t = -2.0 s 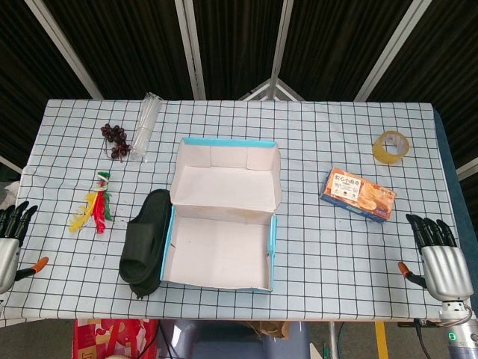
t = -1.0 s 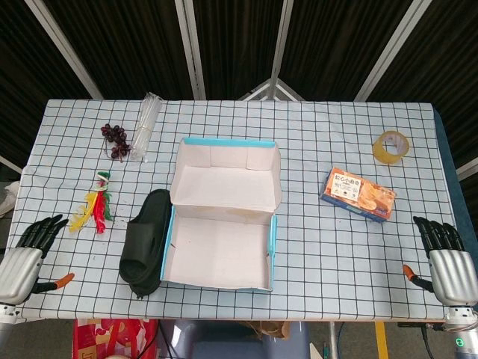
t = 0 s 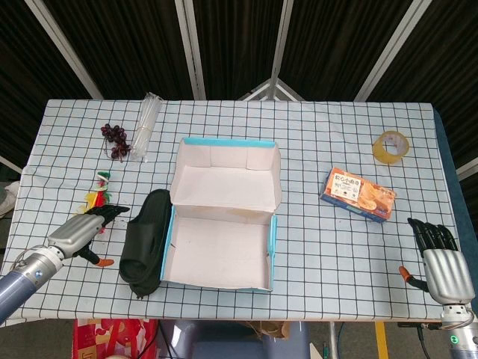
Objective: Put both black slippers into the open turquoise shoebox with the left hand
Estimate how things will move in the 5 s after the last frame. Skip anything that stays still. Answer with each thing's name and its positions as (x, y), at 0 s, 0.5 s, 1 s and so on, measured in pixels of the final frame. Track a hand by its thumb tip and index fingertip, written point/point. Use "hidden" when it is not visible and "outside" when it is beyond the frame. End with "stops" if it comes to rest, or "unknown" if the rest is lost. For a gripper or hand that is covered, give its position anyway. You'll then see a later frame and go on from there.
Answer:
black slipper: (145, 236) (145, 236) (145, 236) (145, 236) (145, 235) (145, 233) (146, 232) (144, 227) (136, 209) (154, 191) (212, 229)
left robot hand: (113, 262)/(129, 209) (128, 261)/(142, 213) (130, 262)/(144, 214) (129, 262)/(145, 213) (129, 260)/(148, 213) (132, 259)/(151, 212) (135, 256)/(153, 212) (133, 251)/(150, 211) (121, 239)/(140, 200) (127, 229)/(154, 198) (161, 242)/(211, 243)

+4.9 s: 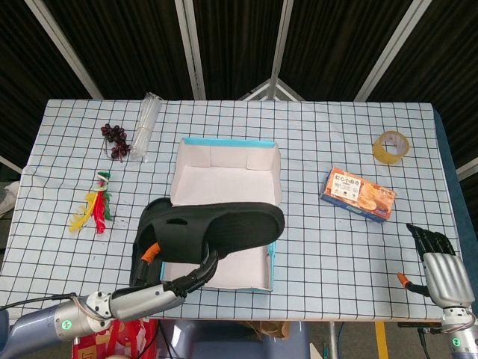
black slipper: (211, 230) (212, 224) (216, 224) (215, 224) (212, 220) (217, 221) (212, 212) (212, 204) (217, 213) (220, 216) (218, 218)
left robot hand: (158, 245)/(208, 244) (173, 228)/(223, 239) (178, 227)/(226, 239) (180, 225)/(226, 239) (178, 223)/(225, 235) (184, 222)/(229, 236) (179, 215)/(226, 228) (179, 207)/(226, 219) (186, 215)/(232, 229) (190, 218)/(236, 233) (189, 220)/(233, 234)

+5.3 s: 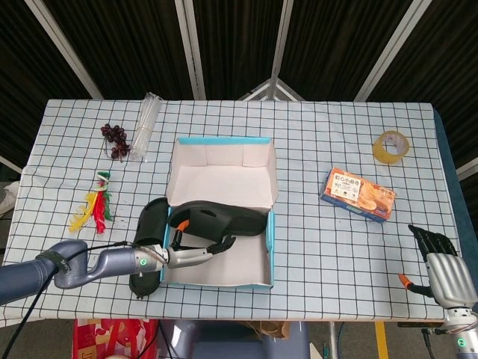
left robot hand: (187, 221)/(232, 236) (186, 226)/(230, 234) (186, 227)/(231, 231) (189, 228)/(235, 232) (197, 232)/(243, 240) (195, 229)/(241, 236) (193, 226)/(241, 233) (196, 224)/(245, 233) (197, 223)/(246, 235) (193, 224)/(241, 239) (184, 226)/(233, 237)

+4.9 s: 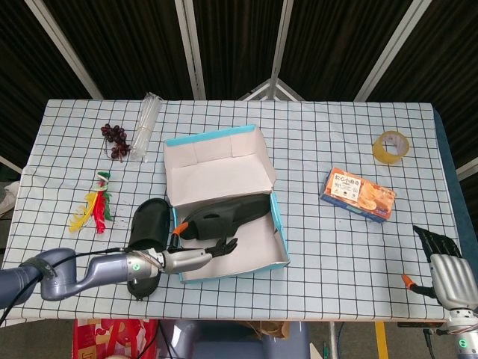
left robot hand: (187, 224)/(237, 239) (173, 234)/(216, 226) (147, 229)/(171, 212) (133, 226)/(143, 204) (147, 221)/(152, 197) (155, 212)/(159, 188) (167, 207)/(171, 184) (174, 207)/(178, 183) (165, 212)/(172, 185) (130, 236)/(142, 199) (130, 245)/(144, 207)

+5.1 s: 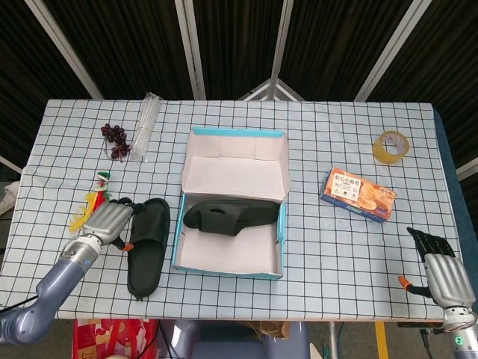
black slipper: (149, 249) (149, 249) (149, 249) (149, 249) (149, 249) (149, 249) (148, 249) (144, 249) (135, 242) (135, 216) (154, 199)
left robot hand: (132, 246)/(146, 209) (132, 238)/(147, 201) (137, 241)/(148, 202) (141, 243)/(150, 203) (143, 244)/(152, 204) (143, 243)/(152, 204) (144, 244)/(153, 206) (143, 242)/(153, 205) (137, 235)/(149, 199) (136, 217)/(155, 181) (148, 210)/(181, 179)

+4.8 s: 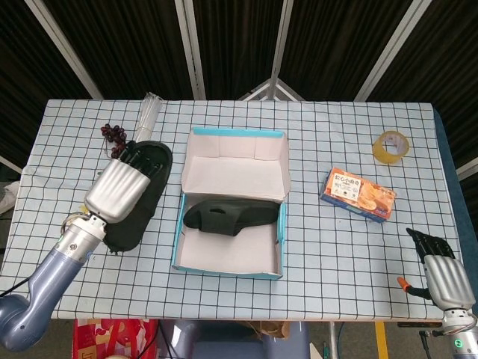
black slipper: (137, 196) (186, 206) (213, 226) (222, 234) (229, 237) (229, 240) (228, 237) (226, 236) (228, 237) (234, 237) (234, 237)
left robot hand: (137, 203)/(161, 166) (170, 224)/(221, 206) (197, 242)/(252, 232) (209, 246)/(263, 234) (218, 248)/(273, 240) (220, 250)/(275, 246) (220, 247)/(275, 242) (219, 246)/(273, 242) (221, 245)/(274, 242) (226, 247)/(279, 244) (226, 247)/(279, 244)

